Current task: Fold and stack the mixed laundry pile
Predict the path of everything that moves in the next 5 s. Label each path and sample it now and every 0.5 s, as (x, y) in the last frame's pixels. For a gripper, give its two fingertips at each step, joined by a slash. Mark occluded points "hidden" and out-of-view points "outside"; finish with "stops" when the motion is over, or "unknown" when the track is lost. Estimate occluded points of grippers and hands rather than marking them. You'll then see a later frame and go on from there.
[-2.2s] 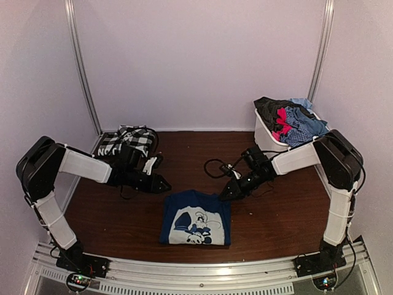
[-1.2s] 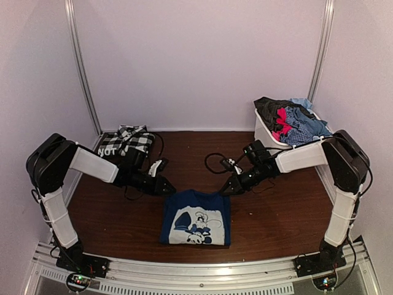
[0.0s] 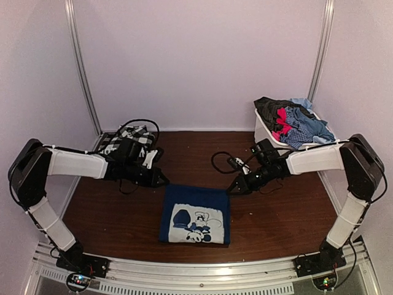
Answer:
navy cartoon-print T-shirt: (196, 214) (196, 213) (195, 211) (196, 211) (194, 205) (191, 200) stops
robot's left gripper: (168, 183)/(168, 183) (164, 188)/(164, 188) (158, 186)/(164, 186) (184, 196)/(191, 199) (175, 197)/(182, 196) (185, 209)/(191, 210) (171, 213)/(177, 214) (192, 192)/(198, 205) (211, 218)/(212, 227) (215, 222)/(215, 222) (218, 212)/(218, 212)
robot's right gripper: (227, 194)/(227, 194) (228, 191)/(229, 191) (224, 187)/(232, 187) (203, 195)/(210, 197) (207, 204)/(213, 207) (193, 206)/(198, 210) (210, 217)/(215, 221) (228, 188)/(234, 192) (233, 190)/(240, 195) (229, 197)/(237, 203) (215, 196)/(222, 205)

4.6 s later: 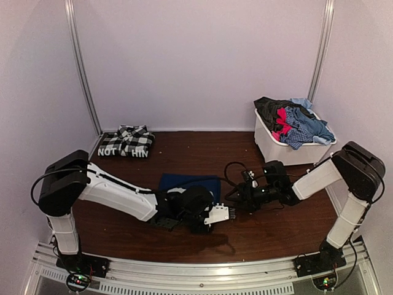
navy cartoon-print T-shirt: (189, 199) (190, 200) (191, 201) (193, 202) (217, 173) (228, 143) (196, 188) (190, 203) (193, 209) (189, 219) (183, 220)
robot's left gripper: (215, 217)/(215, 217) (218, 212)/(218, 212) (217, 216)/(217, 216) (216, 214)/(216, 217) (168, 168)/(184, 185) (132, 162)/(154, 168) (103, 170)/(124, 165) (130, 191)/(145, 190) (158, 209)/(168, 211) (151, 179)/(164, 178) (156, 212)/(163, 214)
robot's right gripper: (225, 198)/(233, 205) (214, 197)/(220, 206) (211, 186)/(215, 194) (211, 186)/(212, 186) (220, 158)/(221, 158) (215, 124)/(216, 124) (168, 210)/(173, 203) (185, 155)/(191, 152) (198, 191)/(203, 188) (203, 210)/(208, 207) (195, 201)/(200, 199)

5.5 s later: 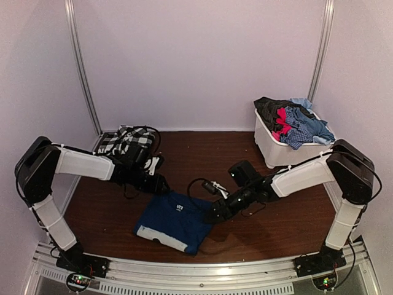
navy cartoon-print T-shirt: (176, 221) (176, 221) (176, 220) (176, 218) (177, 217) (177, 216) (177, 214) (174, 208) (176, 204) stops
robot's left gripper: (161, 189)/(169, 190) (151, 186)/(161, 187) (148, 189)/(158, 190) (145, 192)/(154, 192) (153, 192)/(157, 192) (151, 185)/(156, 185) (154, 189)/(154, 189) (147, 184)/(147, 184) (148, 184)/(150, 184) (129, 168)/(140, 165) (119, 186)/(129, 180)
robot's right gripper: (203, 221)/(208, 219) (216, 209)/(223, 208) (210, 212)/(214, 212) (209, 195)/(209, 195) (210, 199)/(211, 199) (211, 195)/(211, 195) (211, 195)/(211, 195) (205, 184)/(205, 184) (205, 180)/(209, 178) (188, 171)/(196, 163) (150, 226)/(154, 216)

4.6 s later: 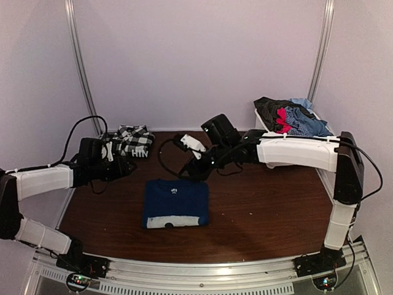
navy cartoon-print T-shirt: (176, 203) (176, 203) (177, 203) (183, 198) (191, 192) (187, 193) (185, 194) (173, 175) (159, 149) (149, 136) (144, 133)
robot's left gripper: (125, 171)/(136, 167) (118, 187)/(129, 180) (119, 191)/(129, 185) (123, 202)/(133, 193) (132, 194)/(141, 180) (154, 197)/(163, 184) (166, 190)/(168, 187) (160, 166)/(161, 166) (153, 135)/(153, 135) (144, 122)/(144, 122) (142, 119)/(142, 120)
robot's right gripper: (179, 177)/(186, 168) (148, 229)/(151, 219) (147, 229)/(149, 219) (159, 211)/(159, 210) (155, 196)/(156, 196) (152, 195)/(152, 194) (152, 196)/(152, 195) (168, 195)/(180, 180) (183, 209)/(198, 198) (180, 206)/(196, 196) (180, 206)/(195, 196)

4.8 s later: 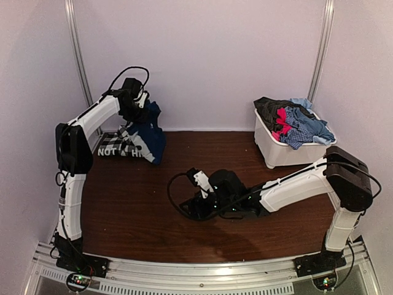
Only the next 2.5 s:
navy cartoon-print T-shirt: (146, 135) (140, 131) (133, 131) (128, 136) (125, 139) (125, 139)
robot's left gripper: (143, 120)/(144, 121) (136, 117)/(137, 117) (126, 116)/(127, 116) (118, 130)/(118, 130) (99, 137)/(109, 134) (91, 129)/(107, 125)
robot's right gripper: (180, 206)/(195, 196) (180, 207)/(195, 197) (179, 207)/(194, 196) (179, 209)/(194, 198) (183, 204)/(200, 193) (221, 151)/(243, 145)

